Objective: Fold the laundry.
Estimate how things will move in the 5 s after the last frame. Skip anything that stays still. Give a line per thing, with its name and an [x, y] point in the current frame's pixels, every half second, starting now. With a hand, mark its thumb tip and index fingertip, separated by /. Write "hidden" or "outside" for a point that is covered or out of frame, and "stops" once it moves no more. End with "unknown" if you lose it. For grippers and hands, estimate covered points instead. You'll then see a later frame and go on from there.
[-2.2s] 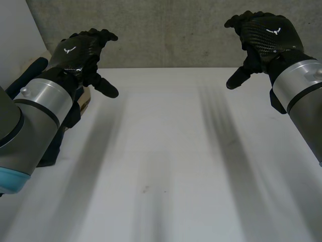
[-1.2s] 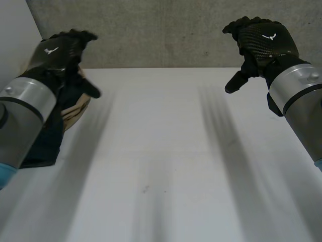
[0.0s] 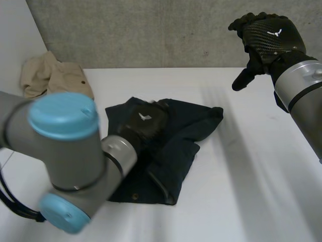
dark navy shorts: [153, 147] [156, 147] [159, 147] [162, 147] [195, 144] [200, 142] [198, 139] [197, 137] [188, 135] [177, 134] [167, 132]
left robot hand: [160, 143]/[169, 106] [139, 141]/[145, 102] [117, 139]/[122, 98] [95, 138]/[99, 94] [103, 136]/[114, 94] [109, 132]/[121, 91] [114, 127]/[127, 86] [118, 123]/[133, 82] [117, 113]/[129, 79] [115, 101]/[122, 76] [112, 89]/[116, 73]
right robot hand: [235, 88]/[229, 29] [233, 109]/[228, 64] [231, 129]/[227, 100] [229, 150]/[225, 136] [266, 134]/[256, 99] [263, 138]/[251, 104] [249, 147]/[238, 119] [236, 155]/[225, 134] [230, 143]/[220, 124] [226, 125]/[215, 109] [222, 107]/[211, 93]

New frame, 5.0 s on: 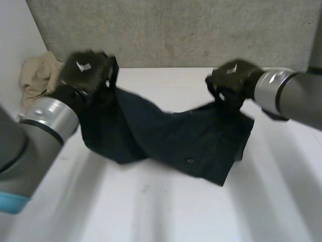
dark navy shorts: [167, 132] [171, 146] [171, 147] [173, 138] [176, 86] [176, 45] [175, 82] [174, 119] [173, 141] [172, 139] [168, 131]
left robot hand: [112, 89]/[116, 73] [118, 112]/[123, 99] [119, 112]/[124, 99] [120, 101]/[123, 88] [102, 51]/[106, 41] [83, 23]/[86, 16] [96, 67]/[101, 58] [110, 110]/[116, 99] [119, 135]/[125, 122] [120, 131]/[126, 117] [119, 122]/[124, 107]
right robot hand: [222, 107]/[211, 93] [228, 148]/[222, 112] [232, 164]/[224, 123] [223, 148]/[216, 118] [226, 69]/[217, 57] [238, 29]/[227, 17] [244, 81]/[232, 58] [250, 132]/[237, 100] [248, 172]/[236, 133] [238, 178]/[229, 144] [246, 140]/[239, 127]

